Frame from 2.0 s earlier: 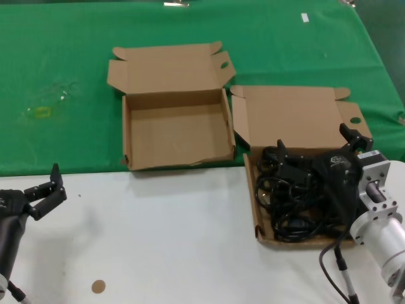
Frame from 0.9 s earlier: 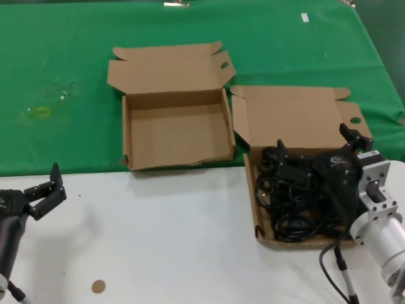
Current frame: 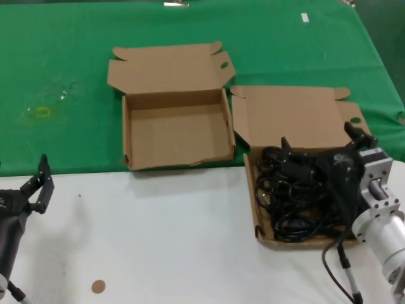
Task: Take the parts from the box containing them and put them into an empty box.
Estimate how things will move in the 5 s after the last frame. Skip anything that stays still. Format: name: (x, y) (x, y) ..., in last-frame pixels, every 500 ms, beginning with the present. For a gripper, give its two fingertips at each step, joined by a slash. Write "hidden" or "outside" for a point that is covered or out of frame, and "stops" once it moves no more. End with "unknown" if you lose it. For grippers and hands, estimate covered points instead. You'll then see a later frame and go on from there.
bundled black power cord: (300, 194) (300, 194) (300, 194) (300, 194) (300, 194) (300, 194) (300, 194) (301, 196) (302, 194) (300, 182) (274, 133)
robot's left gripper: outside/(47, 160) (13, 159)/(35, 157) (21, 157)/(28, 157) stops
robot's right gripper: (287, 140)/(348, 126) (307, 119)/(370, 96) (320, 122)/(376, 81) (319, 161)/(351, 101) (327, 203)/(333, 136) (325, 221)/(317, 158) (317, 217)/(309, 168) (314, 210)/(308, 180) (312, 200)/(310, 190) (308, 169)/(307, 164) (277, 119)/(276, 114)

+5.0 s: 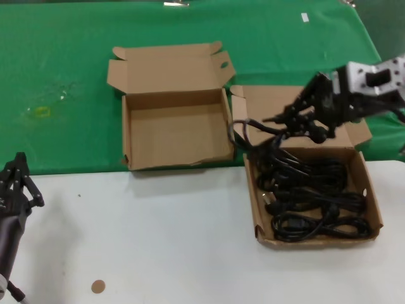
bundled black power cord: (278, 134) (219, 117) (182, 118) (173, 132) (172, 138) stops
robot's left gripper: (22, 157)/(27, 157) (22, 157)/(27, 157) (22, 157)/(27, 157) (22, 157)/(27, 157) (22, 157)/(27, 157) (22, 157)/(27, 157) (17, 158)/(31, 157) (2, 162)/(44, 159) outside/(52, 162) outside/(56, 165) outside/(57, 165)
robot's right gripper: (280, 122)/(280, 116) (218, 101)/(218, 95) (176, 101)/(175, 95) (178, 102)/(178, 96) (178, 100)/(176, 88) (178, 106)/(175, 74) (165, 122)/(172, 73) (167, 130)/(191, 77) (189, 132)/(229, 89) (230, 136)/(282, 106) (279, 143)/(338, 127)

